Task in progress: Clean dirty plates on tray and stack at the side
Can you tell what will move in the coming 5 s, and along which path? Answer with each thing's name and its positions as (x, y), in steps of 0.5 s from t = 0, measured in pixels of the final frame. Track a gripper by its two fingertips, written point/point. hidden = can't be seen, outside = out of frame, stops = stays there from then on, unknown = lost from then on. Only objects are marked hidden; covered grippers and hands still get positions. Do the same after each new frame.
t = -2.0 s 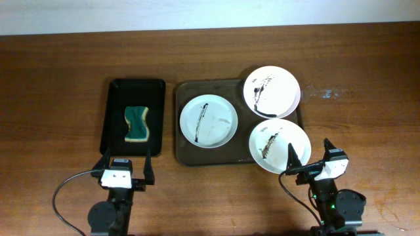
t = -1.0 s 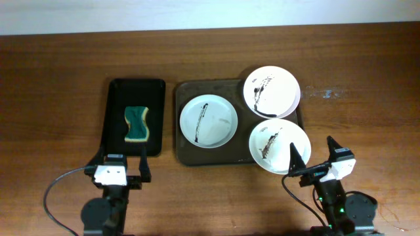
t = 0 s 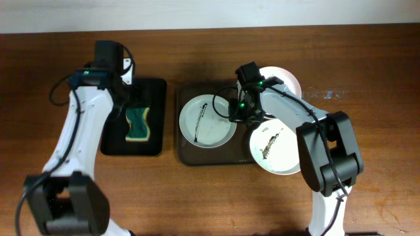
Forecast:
green and yellow sponge: (136, 124) (148, 119) (180, 102) (193, 118) (201, 109) (202, 106) (202, 100) (197, 92) (224, 92) (205, 80) (161, 60)
pale blue plate: (208, 121) (207, 120) (207, 119) (206, 122) (207, 112) (207, 110) (206, 111) (205, 114) (212, 105) (206, 113) (221, 111)
robot's left gripper: (117, 102)/(144, 99) (139, 123)/(139, 123) (182, 101)/(182, 101) (200, 114)/(200, 114) (195, 113)/(195, 113) (207, 100)/(207, 100) (204, 99)/(204, 99) (197, 88)/(197, 88) (228, 83)/(228, 83) (202, 73)/(202, 73) (159, 45)/(159, 45)
robot's right gripper: (234, 120)/(234, 120) (233, 119)/(233, 119) (233, 119)/(233, 119) (231, 120)/(231, 120) (230, 119)/(230, 119) (232, 119)/(232, 119) (232, 119)/(232, 119) (231, 120)/(231, 120) (233, 116)/(233, 117) (230, 118)/(232, 119) (250, 111)/(250, 111)

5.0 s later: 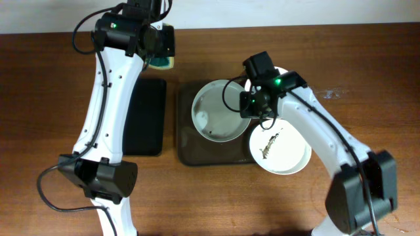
green and yellow sponge: (161, 60) (161, 60) (161, 60) (170, 74) (208, 91) (199, 96) (170, 83) (156, 78) stops
pale blue plate: (221, 111) (217, 117) (213, 122) (211, 115) (214, 108) (214, 107) (207, 111) (217, 97) (293, 85) (339, 96) (342, 105)
cream white plate: (280, 146) (280, 146) (280, 146) (280, 146) (280, 146) (280, 146) (280, 146) (280, 146) (280, 146) (280, 146) (272, 152)
robot's left gripper: (159, 45)/(159, 45) (159, 46)/(159, 46) (159, 46)/(159, 46) (168, 60)/(168, 60) (205, 91)/(205, 91) (201, 96)/(201, 96) (188, 67)/(188, 67) (153, 68)/(153, 68) stops
robot's right gripper: (250, 111)/(250, 111) (242, 95)/(242, 95) (230, 117)/(245, 115) (237, 113)/(238, 113) (241, 113)/(241, 113) (241, 112)/(241, 112) (238, 114)/(240, 114) (245, 103)/(245, 103) (273, 92)/(274, 92) (366, 115)/(376, 123) (306, 155)/(315, 159)

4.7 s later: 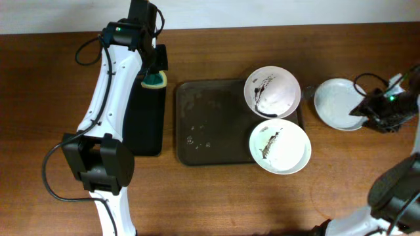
green and yellow sponge: (154, 79) (154, 79) (161, 81) (186, 105) (205, 122) (213, 125) (216, 115) (217, 118) (213, 129) (194, 94) (185, 83)
cream white plate: (280, 146) (267, 156) (224, 135) (213, 125) (215, 121) (216, 121) (217, 123) (215, 126) (213, 128) (216, 120) (222, 112)
robot's left gripper: (153, 68)/(153, 68) (153, 68)/(153, 68) (156, 69)/(156, 69) (183, 84)/(183, 84) (207, 128)/(207, 128) (207, 96)/(207, 96) (223, 108)/(223, 108) (235, 118)/(235, 118) (216, 133)/(216, 133) (195, 87)/(195, 87) (181, 71)/(181, 71)
robot's right gripper: (351, 112)/(362, 122) (301, 161)/(301, 161) (236, 126)/(249, 126) (239, 132)/(239, 132) (241, 130)/(241, 130) (242, 128)/(242, 128) (243, 129)/(243, 129) (246, 128)/(246, 128) (241, 132)/(241, 132) (242, 130)/(242, 130) (252, 126)/(253, 126)

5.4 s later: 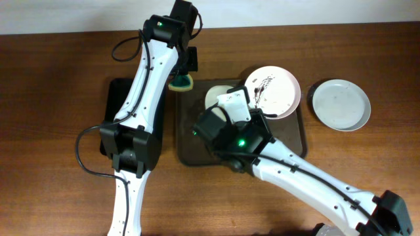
green and yellow sponge: (180, 82) (180, 83) (180, 83) (180, 83) (180, 83) (180, 83) (180, 83) (181, 84) (189, 90) (210, 111) (217, 119)
cream white plate: (226, 106) (262, 99) (306, 99) (342, 104) stops
pale pink plate: (272, 92) (272, 92) (272, 92) (272, 92) (270, 93) (270, 93) (262, 116) (256, 118) (232, 115) (225, 121) (225, 121)
robot's left gripper: (182, 71)/(182, 71) (181, 73)/(181, 73) (181, 73)/(181, 73) (181, 73)/(181, 73) (181, 73)/(181, 73) (182, 72)/(182, 72) (182, 72)/(182, 72) (182, 72)/(182, 72) (192, 79)/(192, 79) (220, 115)/(220, 115) (228, 126)/(228, 126)
robot's right gripper: (257, 112)/(257, 112) (255, 118)/(255, 118) (372, 116)/(372, 116) (308, 97)/(319, 102) (293, 120)/(293, 120) (282, 110)/(287, 112) (250, 140)/(254, 141) (282, 107)/(292, 107) (252, 118)/(252, 118) stops

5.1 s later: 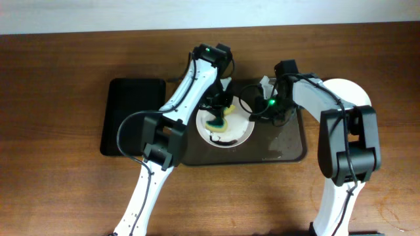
green and yellow sponge: (219, 121) (209, 105) (209, 110) (211, 119) (213, 128) (205, 103) (191, 88) (191, 90) (191, 90) (191, 90) (202, 96)
pale pink plate: (225, 121) (230, 117) (229, 118) (227, 120) (225, 122) (228, 116) (250, 107) (269, 99) (250, 125) (238, 119) (231, 109)
robot's left gripper: (222, 117)/(222, 117) (203, 85)/(203, 85) (212, 114)/(212, 114) (225, 122)/(225, 122) (219, 124)/(219, 124) (244, 117)/(244, 117) (194, 82)/(194, 82) (193, 82)/(193, 82) (193, 81)/(193, 81) (194, 80)/(194, 80) (225, 102)/(225, 102)
robot's right gripper: (252, 120)/(252, 120) (257, 119)/(257, 119) (252, 121)/(252, 121) (252, 122)/(252, 122) (251, 122)/(251, 122) (253, 124)/(253, 124) (292, 108)/(292, 108) (294, 91)/(294, 91) (275, 134)/(276, 134) (263, 114)/(269, 112) (257, 117)/(257, 117)

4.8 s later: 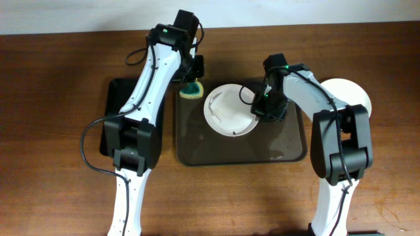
green and yellow sponge: (192, 89) (218, 106) (224, 115) (205, 94) (194, 81) (193, 80) (183, 71) (171, 69) (156, 92) (140, 115) (136, 119)
pale pink plate: (232, 110) (231, 106) (230, 108) (251, 103) (273, 90) (296, 72) (321, 90) (341, 104) stops
robot's left gripper: (194, 80)/(194, 80) (219, 98)/(219, 98) (229, 116)/(229, 116) (199, 93)/(199, 93) (197, 71)/(197, 71) (197, 71)/(197, 71) (198, 71)/(198, 71) (149, 50)/(149, 50) (122, 122)/(149, 121) (105, 59)/(144, 59) (105, 59)/(144, 59)
robot's right gripper: (258, 120)/(258, 120) (257, 116)/(257, 116) (256, 116)/(256, 116) (251, 119)/(251, 119) (311, 96)/(311, 96) (322, 95)/(322, 95) (386, 103)/(387, 103) (341, 77)/(368, 93) (309, 79)/(341, 89) (334, 129)/(377, 140) (303, 131)/(339, 129)

